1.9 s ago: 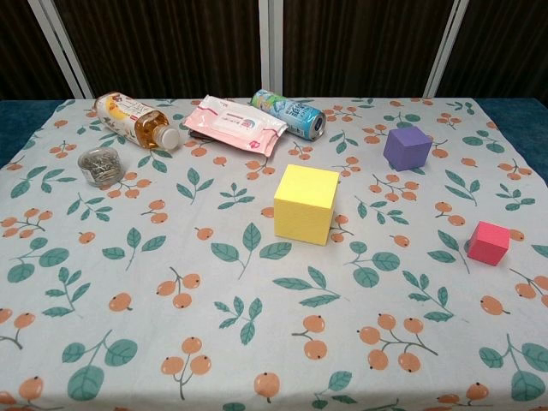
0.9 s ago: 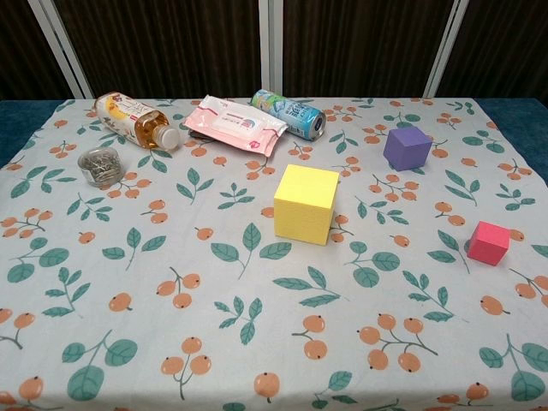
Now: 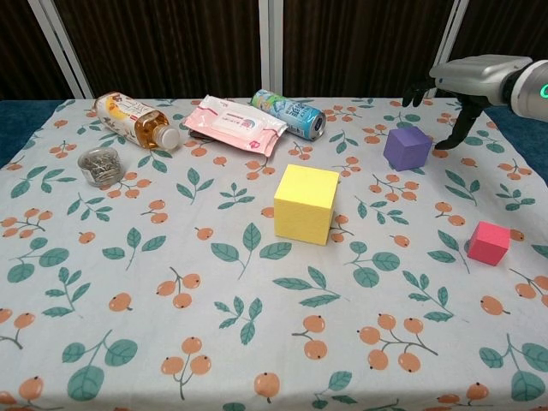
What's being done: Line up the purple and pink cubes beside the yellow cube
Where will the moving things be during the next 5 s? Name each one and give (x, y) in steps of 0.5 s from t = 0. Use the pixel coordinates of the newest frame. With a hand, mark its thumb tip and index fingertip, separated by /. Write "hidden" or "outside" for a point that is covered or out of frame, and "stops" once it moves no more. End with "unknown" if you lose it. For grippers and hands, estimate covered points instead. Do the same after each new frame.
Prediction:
purple cube: (408, 148) (408, 148) (406, 144) (407, 162) (390, 186) (366, 198) (347, 192) (353, 200) (349, 201) (348, 204) (349, 208)
five-fingered robot hand: (436, 146)/(405, 104) (418, 158)/(395, 126) (416, 151)/(399, 123) (417, 169)/(400, 139) (402, 193)/(384, 161) (376, 205)/(359, 173) (355, 199)/(338, 167) (363, 208)/(346, 176) (357, 209)/(342, 176) (356, 212)/(341, 178) (358, 217)/(335, 176)

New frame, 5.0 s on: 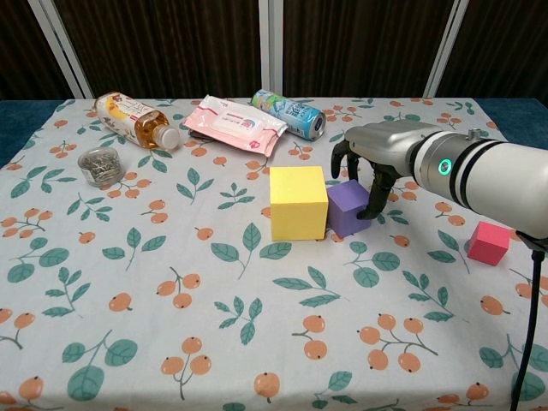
purple cube: (349, 208) (348, 207) (345, 204) (342, 200) stops
pink cube: (488, 243) (488, 243) (488, 243) (488, 243) (488, 243) (488, 243) (488, 243) (487, 242) (466, 219) (405, 186) (375, 182)
five-fingered robot hand: (358, 217)/(335, 176) (359, 219)/(331, 167) (352, 214)/(325, 161) (345, 210)/(320, 155) (361, 201)/(332, 145) (443, 208)/(399, 161) (512, 245)/(458, 206) (508, 251)/(471, 225) (483, 224)/(457, 204) (416, 191)/(399, 168) (381, 188)/(367, 164)

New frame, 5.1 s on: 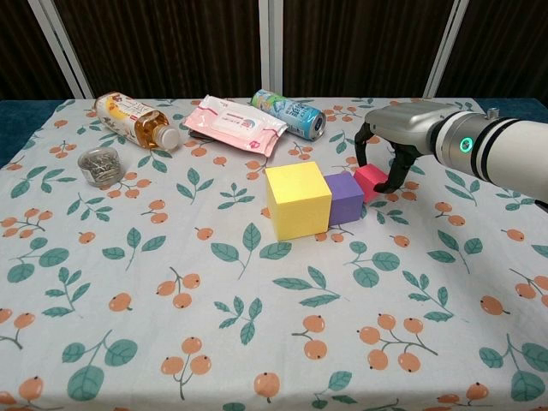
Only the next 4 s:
purple cube: (342, 199) (341, 199) (341, 199) (341, 199) (341, 199) (341, 199) (341, 199) (327, 205) (327, 205)
pink cube: (370, 183) (364, 191) (364, 191) (364, 191) (365, 194) (366, 195) (365, 195) (353, 201) (353, 201)
yellow cube: (298, 200) (297, 200) (297, 200) (297, 200) (297, 200) (297, 200) (297, 200) (283, 205) (283, 205)
five-fingered robot hand: (375, 188)/(362, 165) (373, 194)/(352, 168) (386, 192)/(360, 169) (384, 192)/(357, 172) (382, 200)/(355, 176) (396, 198)/(369, 176) (403, 205)/(376, 183) (390, 213)/(365, 191) (479, 152)/(446, 118)

